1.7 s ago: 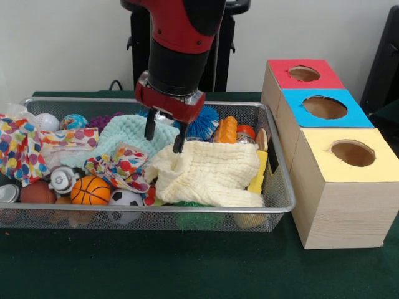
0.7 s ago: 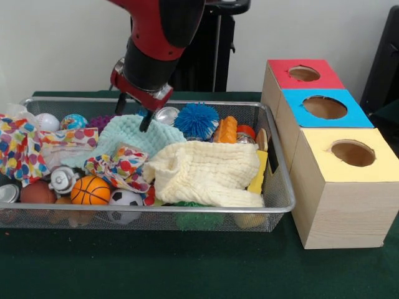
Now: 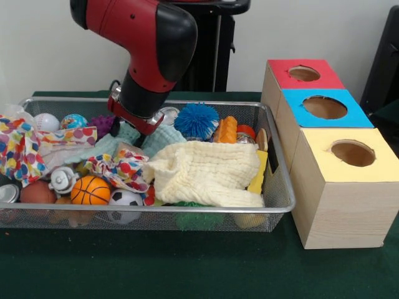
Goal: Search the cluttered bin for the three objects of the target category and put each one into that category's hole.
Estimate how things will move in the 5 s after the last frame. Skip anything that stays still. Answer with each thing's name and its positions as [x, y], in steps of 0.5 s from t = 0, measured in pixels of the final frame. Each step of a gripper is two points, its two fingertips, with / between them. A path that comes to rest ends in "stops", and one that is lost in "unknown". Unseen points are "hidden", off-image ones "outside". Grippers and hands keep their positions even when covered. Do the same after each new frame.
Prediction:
mint green cloth: [128, 143] [125, 145] [123, 145] [126, 144] [129, 142] [139, 144] [146, 144] [150, 142] [166, 135] [183, 144] [192, 167]
cream cloth: [204, 174] [204, 174] [203, 174] [203, 174] [203, 174] [205, 176] [205, 176] [206, 177] [206, 178] [206, 181] [206, 185]
gripper: [130, 148]/[114, 137] [122, 149]/[106, 138] [109, 145]/[109, 145] [122, 145]/[122, 145] [132, 143]/[132, 143] [151, 147]/[151, 147] [163, 145]/[163, 145] [173, 140]/[173, 140] [182, 110]/[182, 110] [205, 134]/[205, 134] [210, 173]/[210, 173]

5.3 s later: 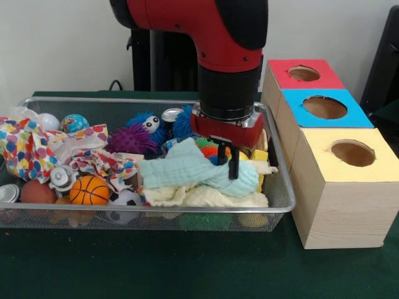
mint green cloth: [198, 169] [209, 169] [211, 167] [206, 166] [203, 165] stops
gripper: [225, 177]/[225, 177] [249, 180]/[240, 177] [259, 177]/[235, 171] [248, 170]/[225, 163] [239, 153]/[215, 146] [233, 136]/[208, 128] [225, 111]/[202, 101] [196, 118]/[177, 107] [172, 132]/[155, 120] [165, 138]/[149, 126] [160, 143]/[144, 131]

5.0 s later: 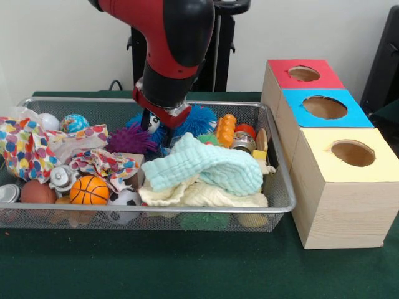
gripper: [160, 142]/[144, 130] [161, 152]/[146, 140] [165, 156]/[152, 145] [172, 153]/[159, 142] [178, 150]/[165, 139] [173, 155]/[166, 148] [165, 154]/[165, 154] [168, 138]/[168, 138] [176, 100]/[176, 100] [175, 95]/[175, 95] [147, 146]/[147, 146]

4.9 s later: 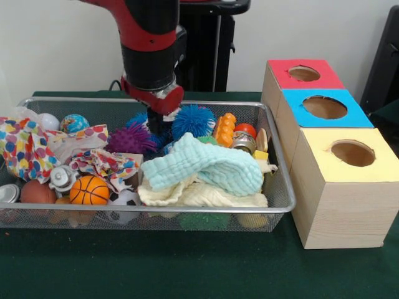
gripper: [155, 131]/[155, 131] [148, 158]/[148, 158] [161, 161]/[161, 161] [161, 167]/[161, 167] [159, 168]/[159, 168] [164, 160]/[164, 160] [167, 143]/[167, 143] [151, 173]/[151, 173] [151, 172]/[151, 172] [172, 127]/[172, 127] [187, 99]/[187, 99]

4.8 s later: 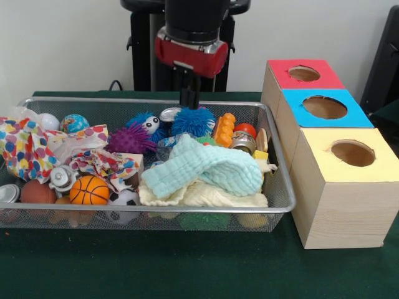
crushed clear plastic bottle: [178, 146] [178, 146] [178, 146] [178, 146] [177, 146] [178, 146] [178, 146] [178, 147] [176, 148] [174, 150] [173, 153]
gripper: [185, 108]/[185, 108] [176, 103]/[176, 103] [148, 135]/[144, 133] [160, 138]/[143, 129] [171, 133]/[155, 124] [166, 134]/[152, 124] [145, 134]/[134, 124] [150, 133]/[141, 121] [167, 134]/[159, 123] [186, 141]/[178, 130] [179, 148]/[171, 137]

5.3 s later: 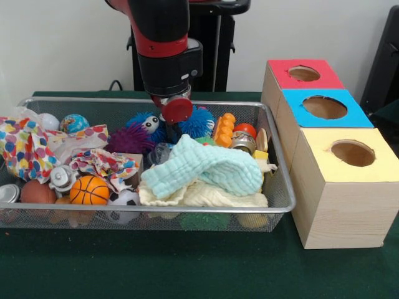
crushed clear plastic bottle: [173, 153] [173, 153] [172, 153] [171, 154] [171, 155] [171, 155] [175, 139] [172, 122] [164, 115] [172, 98] [202, 72]
gripper: [178, 148]/[171, 138] [172, 151]/[166, 141] [165, 158]/[157, 148] [165, 160]/[157, 150] [166, 159]/[161, 154] [166, 159]/[161, 154] [170, 141]/[164, 136] [168, 123]/[162, 118] [156, 112]/[150, 106] [165, 94]/[158, 89] [201, 70]/[193, 65]

